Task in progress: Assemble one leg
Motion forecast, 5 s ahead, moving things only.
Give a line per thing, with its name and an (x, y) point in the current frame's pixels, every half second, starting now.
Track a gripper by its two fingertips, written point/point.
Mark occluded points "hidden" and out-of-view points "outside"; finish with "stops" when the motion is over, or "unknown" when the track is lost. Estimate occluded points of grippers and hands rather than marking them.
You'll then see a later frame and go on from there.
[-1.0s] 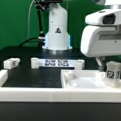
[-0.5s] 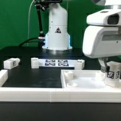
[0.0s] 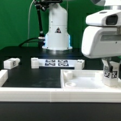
white table leg with tags: (111, 74) (114, 74) (113, 75) (113, 75) (113, 75) (113, 75) (113, 75) (111, 75) (110, 75) (110, 75) (111, 75)
white square tabletop: (89, 80) (90, 81) (90, 81) (90, 81) (90, 81) (90, 81) (90, 81) (89, 80) (87, 80) (87, 81) (89, 80)
gripper: (110, 71)/(118, 70) (110, 71)/(120, 72) (107, 70)/(117, 73) (107, 70)/(115, 73) (103, 69)/outside (104, 69)/outside (107, 70)/outside (104, 71)/outside (106, 71)/(115, 71) (105, 72)/(115, 72) (105, 71)/(116, 72)

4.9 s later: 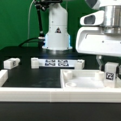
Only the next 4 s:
white table leg with tags: (111, 75) (112, 75) (113, 75) (113, 75) (113, 75) (112, 75) (110, 75) (109, 75) (109, 75)
gripper: (105, 71)/(116, 72) (107, 70)/(116, 72) (103, 69)/outside (101, 70)/outside (105, 70)/outside (105, 70)/outside (109, 69)/(117, 69) (107, 70)/(117, 70) (105, 69)/(116, 70)

